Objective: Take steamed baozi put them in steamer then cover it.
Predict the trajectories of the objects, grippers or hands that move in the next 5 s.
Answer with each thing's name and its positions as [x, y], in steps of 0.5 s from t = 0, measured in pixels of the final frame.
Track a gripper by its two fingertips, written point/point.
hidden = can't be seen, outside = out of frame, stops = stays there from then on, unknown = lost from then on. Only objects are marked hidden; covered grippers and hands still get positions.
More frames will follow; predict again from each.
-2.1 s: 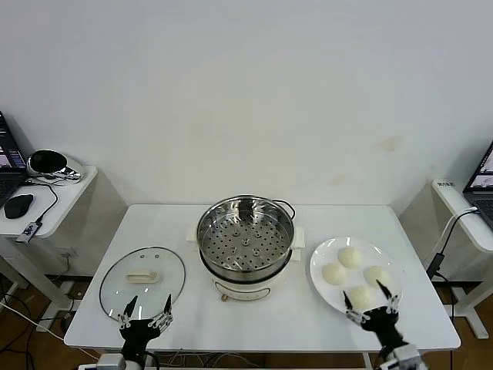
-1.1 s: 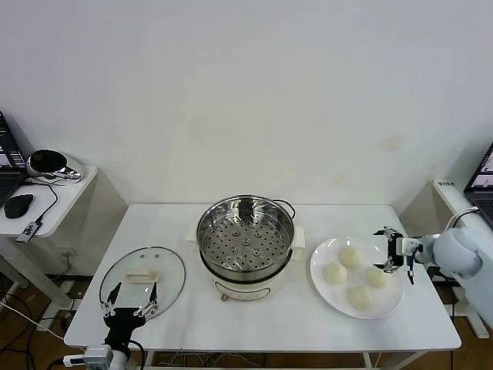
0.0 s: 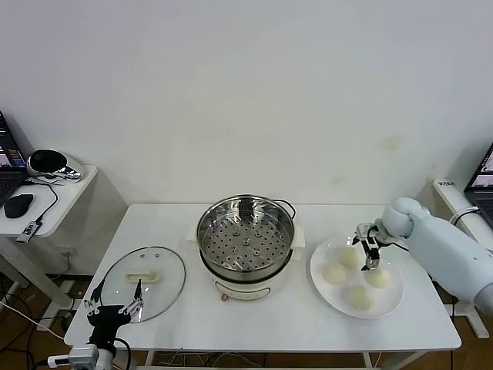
white steamed baozi: [350, 257] [350, 257] [350, 253] [336, 238] [299, 207] [261, 207] [247, 217] [243, 220] stops
robot's left gripper: [104, 281]/[141, 280] [103, 280]/[139, 280] [104, 280]/[140, 279] [109, 278]/[144, 278] [108, 278]/[143, 278] [101, 279]/[137, 277] [99, 278]/[136, 276] [99, 277]/[135, 274] [99, 274]/[136, 271] [101, 267]/[137, 266] [98, 267]/[135, 266]
robot's right gripper: [354, 247]/[362, 271] [351, 247]/[357, 269] [352, 248]/[357, 264] [347, 220]/[353, 237] [297, 185]/[307, 202] [248, 204]/[265, 216] [237, 216]/[255, 223] [235, 216]/[257, 222] [241, 196]/[266, 210] [308, 199]/[323, 226] [351, 238]/[363, 267]

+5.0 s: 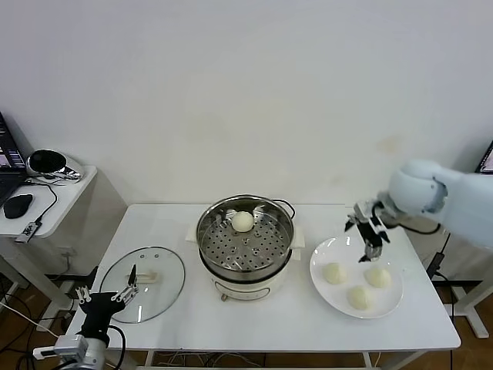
white steamed baozi: [334, 274] [334, 274] [334, 274] [334, 274] [340, 263] [331, 227] [283, 213] [240, 226] [225, 237] [222, 240] [222, 240]
robot's left gripper: [98, 267]/[135, 266] [90, 269]/[128, 267] [87, 270]/[125, 268] [87, 271]/[125, 268] [87, 270]/[125, 267] [92, 267]/[129, 265] [90, 266]/[127, 264] [87, 265]/[125, 262] [87, 265]/[124, 262] [89, 263]/[126, 260] [92, 263]/[129, 261]
robot's right gripper: [351, 238]/[363, 267] [351, 256]/[361, 284] [339, 261]/[347, 287] [333, 262]/[340, 285] [339, 259]/[343, 276] [337, 213]/[341, 231] [275, 203]/[278, 223] [236, 223]/[237, 242] [226, 229]/[226, 251] [252, 209]/[257, 237] [330, 220]/[341, 248]

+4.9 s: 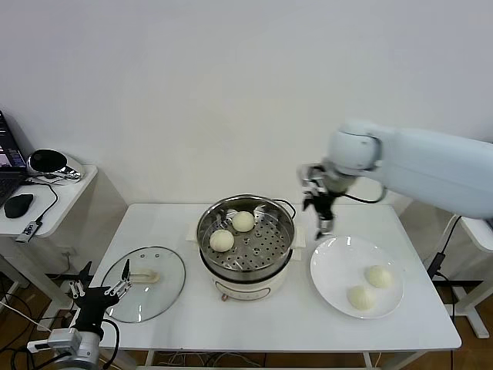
white steamed baozi: [360, 298] [360, 298] [360, 298] [360, 298] [359, 283] [355, 246] [317, 219] [256, 221] [246, 244] [248, 257] [247, 256]
robot's left gripper: [91, 262]/[128, 260] [94, 266]/[131, 264] [89, 269]/[127, 266] [88, 269]/[125, 267] [88, 269]/[126, 266] [87, 267]/[125, 264] [86, 266]/[124, 263] [79, 266]/[118, 263] [76, 269]/[114, 265] [75, 270]/[114, 266] [76, 266]/[115, 262]
robot's right gripper: [315, 214]/[325, 243] [364, 250]/[376, 279] [368, 278]/[380, 307] [363, 287]/[374, 315] [363, 291]/[371, 311] [364, 254]/[371, 273] [314, 194]/[323, 214] [246, 216]/[263, 231] [238, 241]/[259, 249] [240, 254]/[262, 260] [246, 230]/[274, 243]

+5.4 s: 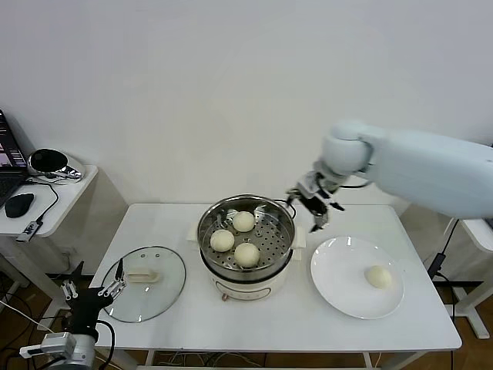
white steamed baozi: [377, 277] [377, 277] [377, 277] [377, 277] [380, 272] [366, 247] [315, 200] [270, 215] [272, 234] stops
robot's right gripper: [293, 209]/[313, 234] [355, 233]/[367, 261] [378, 258]/[388, 285] [380, 264]/[387, 289] [381, 270]/[386, 288] [376, 249]/[380, 264] [320, 195]/[324, 211] [275, 208]/[277, 224] [276, 227]/[277, 242] [275, 217]/[277, 242] [280, 201]/[276, 231]

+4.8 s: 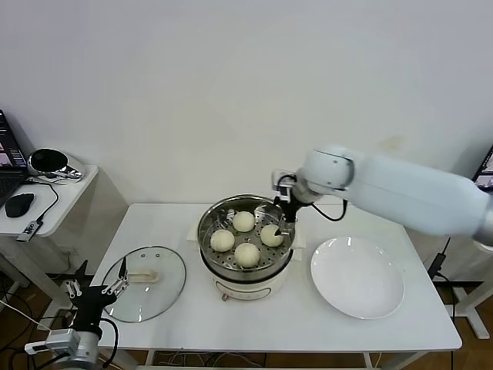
glass lid with cream handle: [143, 284] [143, 284] [143, 284] [143, 284] [143, 284] [143, 284] [140, 283] [131, 278] [126, 259] [165, 237] [209, 225]
robot's left gripper: [87, 261]/[124, 258] [91, 262]/[129, 260] [99, 265]/[136, 267] [116, 265]/[137, 281] [133, 261]/[139, 280] [135, 251]/[137, 270] [138, 253]/[138, 263] [136, 255]/[136, 257] [112, 233]/[113, 235] [132, 204]/[134, 206] [196, 195]/[197, 197]
robot's right gripper: [278, 207]/[278, 236] [284, 183]/[270, 211] [331, 190]/[303, 207] [420, 248]/[384, 249] [472, 274]/[430, 268] [482, 285]/[439, 277] [476, 287]/[434, 279] [469, 289]/[428, 282] [450, 287]/[409, 284] [429, 285]/[390, 283] [421, 286]/[383, 284]

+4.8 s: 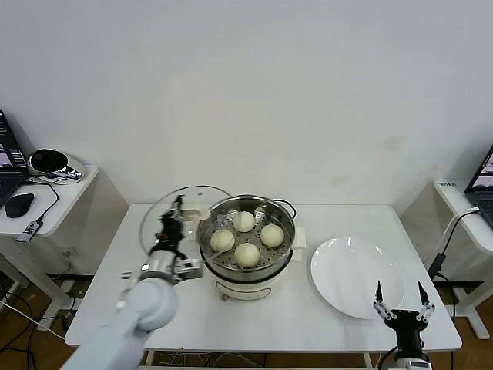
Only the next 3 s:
glass lid with cream handle: [188, 224] [232, 227] [245, 231] stops
robot's left gripper: [172, 197]/[173, 200] [225, 196]/[225, 198] [240, 200]/[241, 202] [245, 204]/[245, 206] [243, 201]/[245, 210] [222, 209]/[234, 231] [164, 252]/[197, 266]
robot's right gripper: [423, 285]/[385, 282] [420, 288]/[383, 286] [418, 289]/[381, 287] [416, 291]/[380, 289] [413, 292]/[377, 290] [409, 293]/[373, 292] [397, 292]/[362, 293]

